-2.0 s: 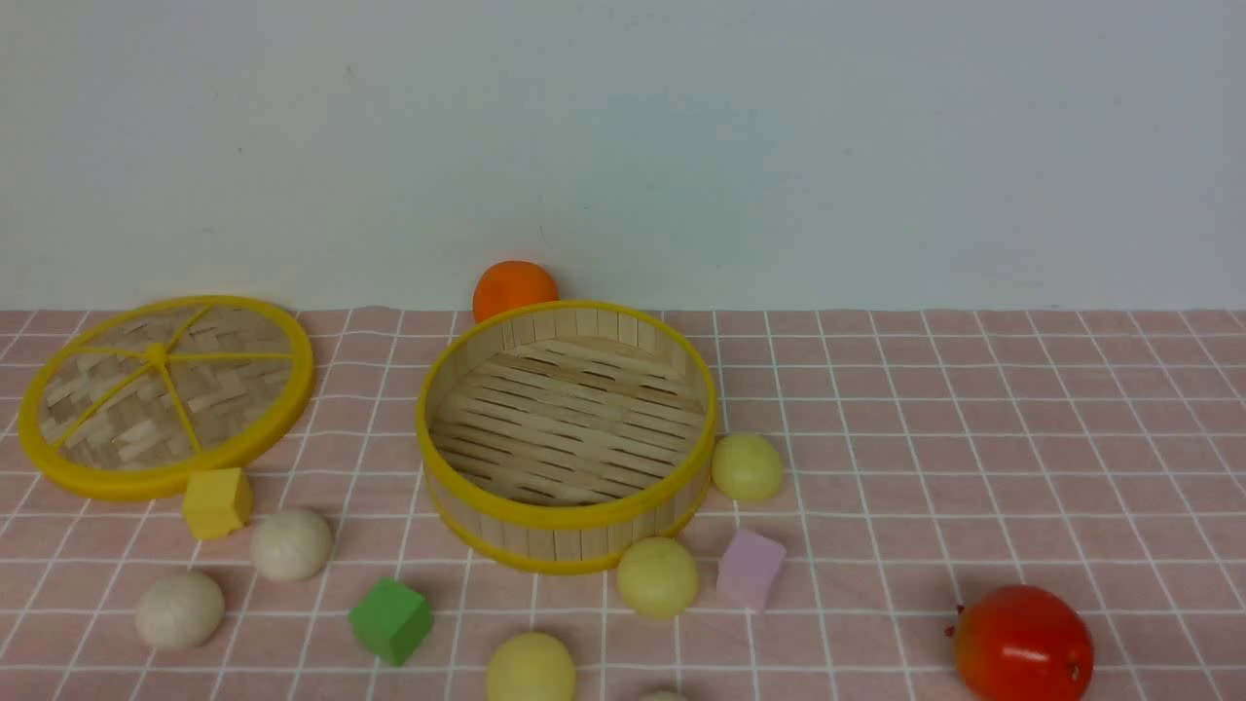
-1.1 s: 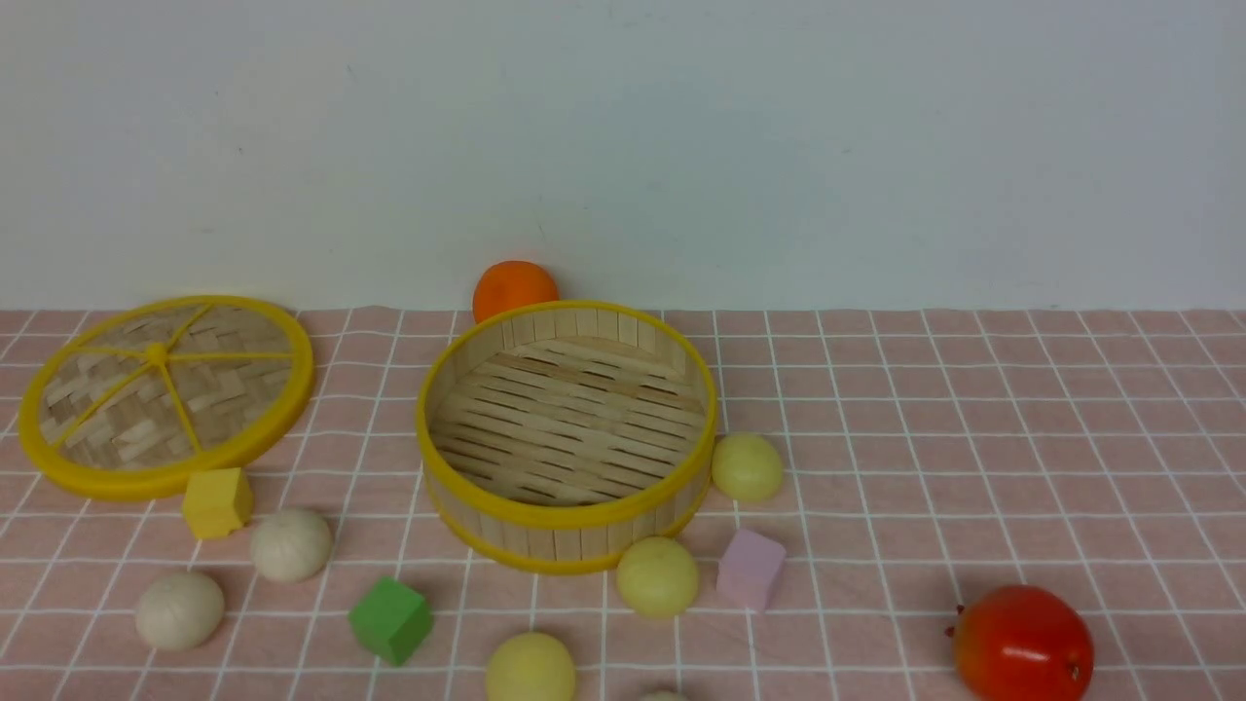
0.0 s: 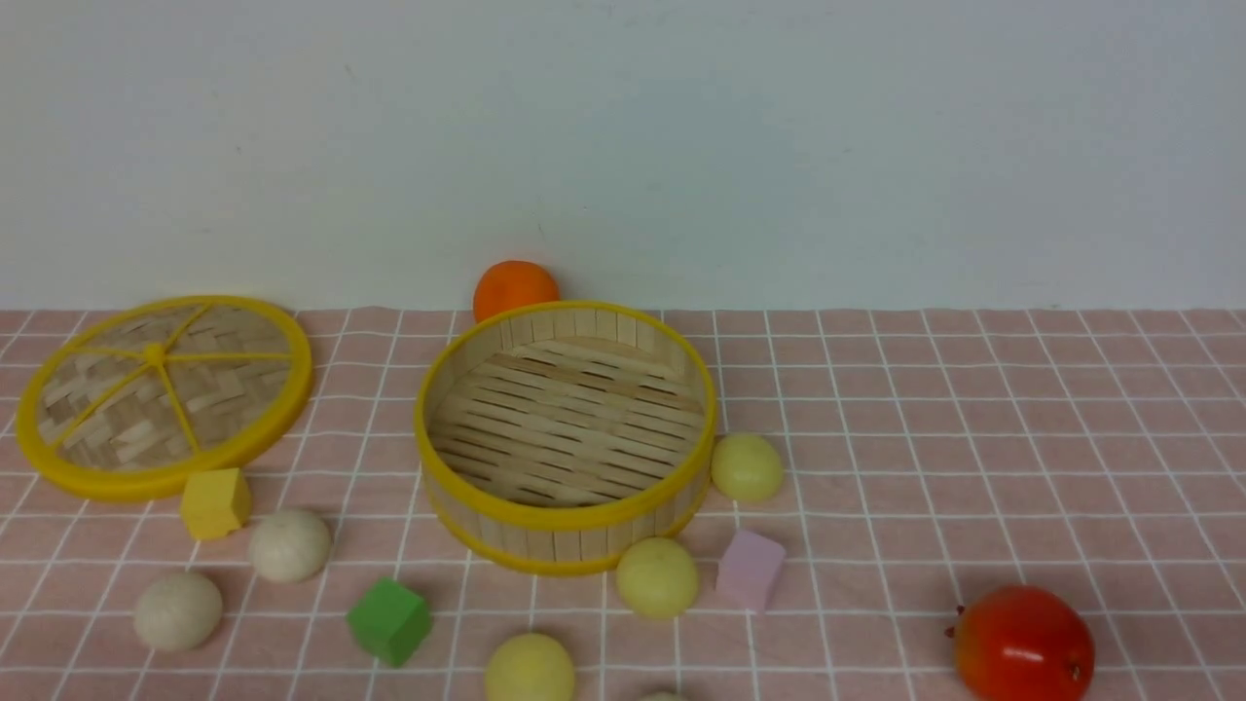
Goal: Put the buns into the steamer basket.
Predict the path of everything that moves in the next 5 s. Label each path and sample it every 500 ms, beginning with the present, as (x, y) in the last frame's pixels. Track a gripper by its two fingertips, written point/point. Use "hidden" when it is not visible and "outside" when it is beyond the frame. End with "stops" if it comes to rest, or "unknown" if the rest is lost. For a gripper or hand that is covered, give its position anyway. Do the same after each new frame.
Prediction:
yellow bun: (748, 467) (748, 467) (748, 467) (748, 467) (748, 467) (748, 467) (721, 316) (666, 384) (659, 412) stops
robot's left gripper: outside outside outside outside (11, 508)/(28, 507) (10, 509)/(31, 509) (11, 513)/(33, 513) (6, 503)/(31, 502) (7, 507)/(33, 507) (11, 520)/(39, 520) (22, 542)/(54, 542)
robot's right gripper: outside outside (1244, 377)/outside (808, 444)/(858, 417) (756, 441)/(800, 414) (745, 467)/(768, 455) (752, 311)/(756, 309) (656, 406)/(664, 403) (662, 367)/(734, 348) (611, 561)/(666, 536) (649, 570)/(690, 551)

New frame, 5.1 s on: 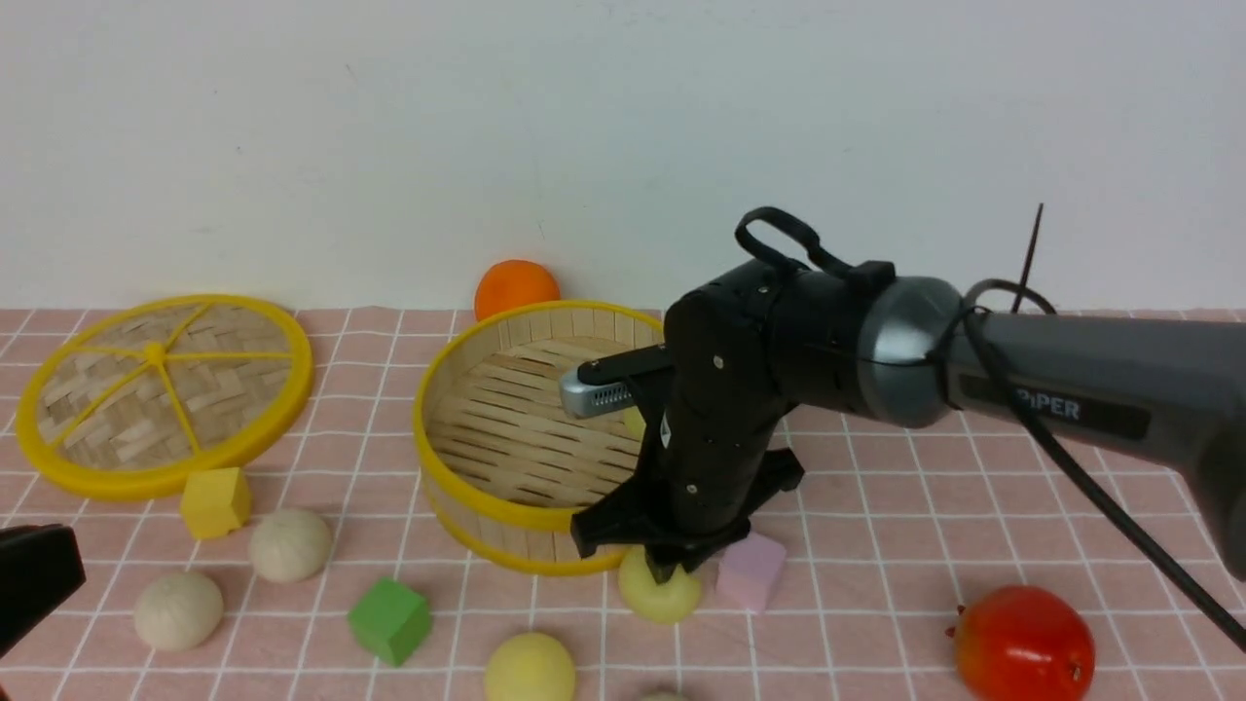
yellow bun: (662, 582) (631, 520) (578, 465) (578, 472) (580, 469) (580, 469) (580, 469) (580, 469) (580, 469) hidden hidden
white bun: (660, 699) (660, 699) (660, 699) (660, 699) (660, 699) hidden hidden (629, 282) (618, 341) hidden hidden
robot's left gripper: (24, 542)/(56, 542) (23, 542)/(58, 541) (24, 537)/(59, 537) (26, 539)/(62, 538) (28, 545)/(66, 544) (31, 550)/(70, 550) (31, 555)/(73, 555) (31, 557)/(75, 557) (30, 558)/(76, 557) (28, 558)/(78, 557) (38, 594)/(88, 595)
robot's right gripper: (654, 571)/(679, 560) (631, 507)/(634, 506) (577, 443)/(581, 442) (589, 434)/(661, 411) outside/(712, 663) outside (684, 699)/(690, 697) (635, 277)/(640, 276) (616, 352)/(626, 350) (601, 338)/(677, 320) (516, 646)/(552, 619)

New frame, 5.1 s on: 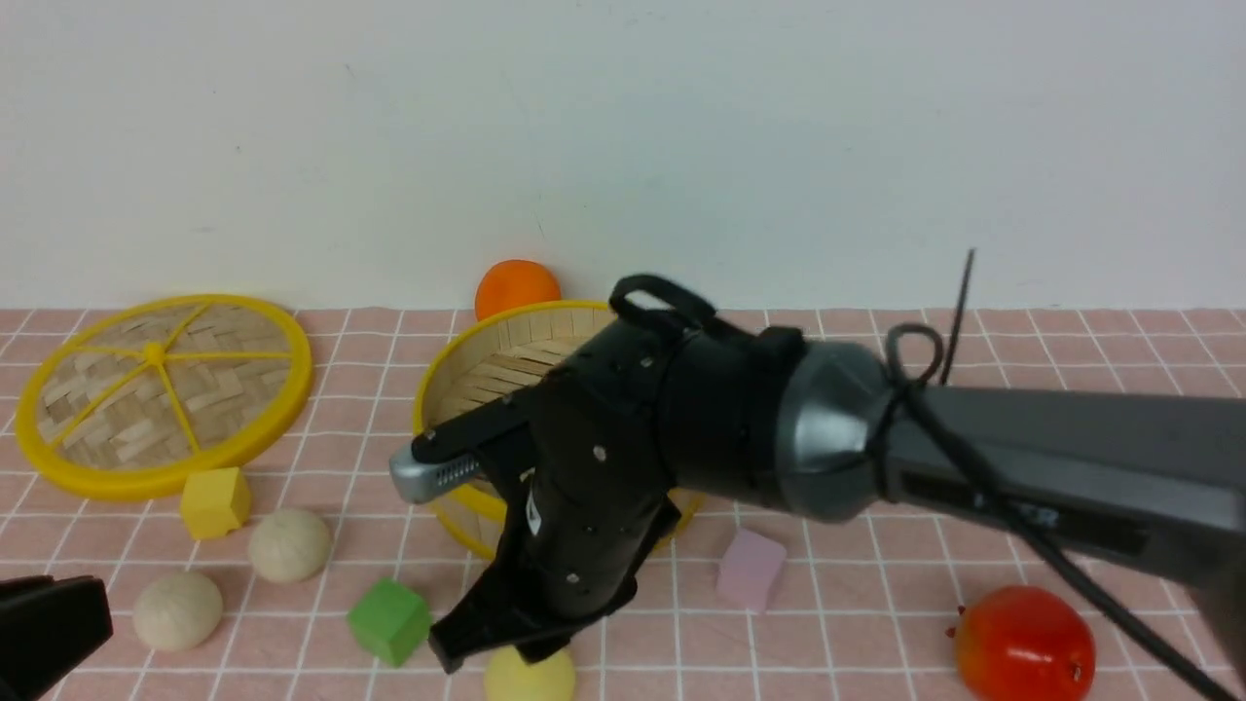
yellow bun: (530, 674) (530, 676) (541, 668) (533, 410) (546, 383) (561, 407) stops
white bun: (290, 545) (290, 545) (290, 545) (290, 545) (290, 545) (290, 545) (290, 545) (289, 546) (319, 534) (397, 500) (475, 466)
robot's left gripper: (39, 595)/(88, 596) (39, 596)/(89, 597) (40, 601)/(90, 602) (40, 604)/(91, 605) (44, 622)/(95, 624) (101, 562)/(148, 550) (243, 493)/(288, 484) (262, 498)/(302, 493) (277, 523)/(314, 520) (325, 415)/(327, 414) (489, 412)/(490, 412)
robot's right gripper: (520, 650)/(553, 624) (513, 681)/(545, 657) (556, 648)/(560, 646) (519, 418)/(522, 418) (540, 383)/(557, 382) (681, 277)/(727, 261) (827, 589)/(827, 589) (831, 654)/(831, 654) (833, 676)/(833, 675) (831, 688)/(832, 685) (819, 697)/(822, 692)

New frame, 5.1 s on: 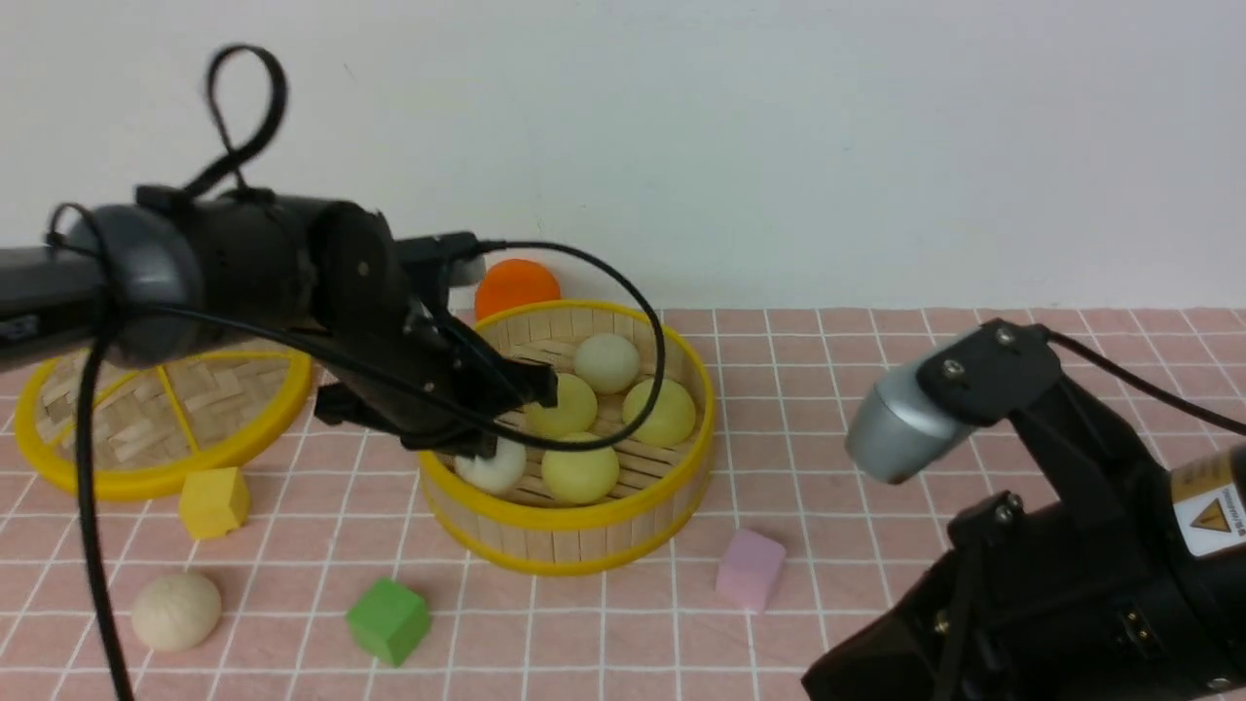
white bun: (179, 609) (179, 609) (179, 609) (180, 609) (213, 523) (354, 374) (497, 356) (502, 380) stops
robot's left gripper: (493, 432)/(497, 432) (356, 336)/(429, 333) (41, 585)/(108, 558) (129, 586)/(182, 559) (173, 573)/(177, 572) (421, 279)/(423, 278) (498, 344)/(508, 341) (404, 218)/(480, 197) (348, 311)/(350, 311) (162, 609)/(165, 609) (130, 635)/(133, 635)
robot's right gripper: (818, 699)/(822, 695) outside/(821, 694) (802, 687)/(809, 676) (800, 693)/(808, 680) outside (784, 695)/(794, 677) outside (1063, 439)/(1072, 436) outside outside outside

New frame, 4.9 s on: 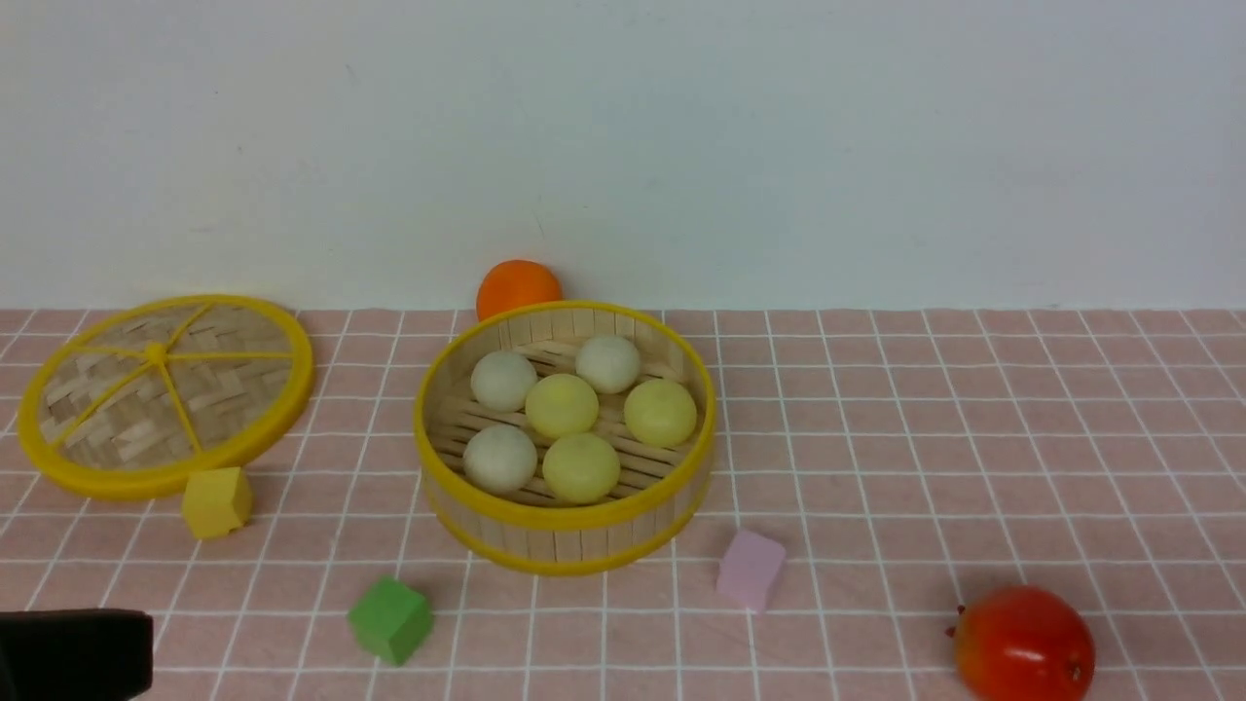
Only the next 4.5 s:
robot's left gripper: (130, 634)/(132, 634) outside outside outside outside outside outside outside outside outside

